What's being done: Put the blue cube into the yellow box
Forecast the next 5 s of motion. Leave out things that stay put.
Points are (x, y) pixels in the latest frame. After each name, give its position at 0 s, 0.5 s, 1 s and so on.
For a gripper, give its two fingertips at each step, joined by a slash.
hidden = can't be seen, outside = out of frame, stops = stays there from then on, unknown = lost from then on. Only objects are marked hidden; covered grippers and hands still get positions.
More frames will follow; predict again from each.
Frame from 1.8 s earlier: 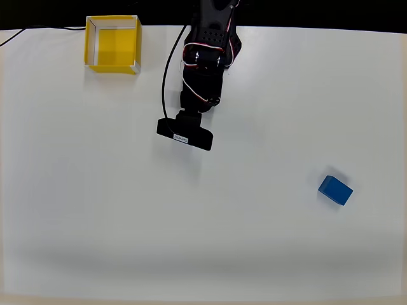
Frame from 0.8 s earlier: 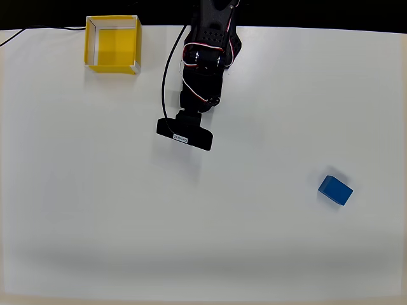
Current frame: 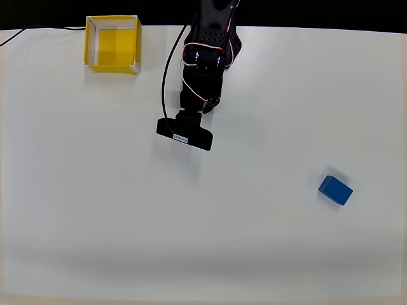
blue cube: (336, 191) (336, 191) (336, 191) (336, 191) (336, 191) (336, 191) (336, 191) (336, 191) (333, 194) (326, 204) (288, 231)
gripper: (196, 112)/(199, 113) (201, 117)/(218, 119) (218, 165)/(246, 163) (256, 195)/(297, 183) (290, 217)/(329, 199) (317, 214)/(353, 192) (334, 201)/(367, 178) (331, 201)/(362, 180) (330, 198)/(344, 189) (326, 199)/(339, 191) (290, 237)/(307, 230)

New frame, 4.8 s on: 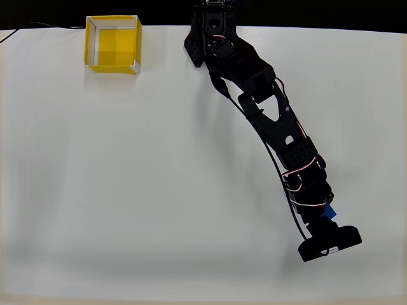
blue cube: (321, 209) (216, 227) (104, 176) (67, 120) (78, 91) (88, 61) (85, 50) (91, 49) (100, 49) (116, 47) (120, 47)
gripper: (312, 215)/(327, 207) (198, 243)/(219, 242) (87, 175)/(104, 185) (52, 94)/(62, 110) (80, 51)/(86, 68) (95, 47)/(101, 64) (87, 40)/(92, 57) (88, 38)/(93, 55) (105, 40)/(110, 56) (106, 39)/(113, 62) (113, 37)/(117, 45)

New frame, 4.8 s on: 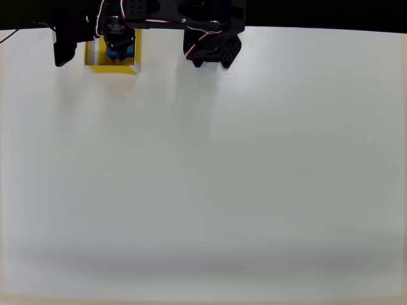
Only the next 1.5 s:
gripper: (112, 37)/(120, 56) (112, 67)/(112, 67) (169, 131)/(169, 131) (206, 132)/(206, 132)

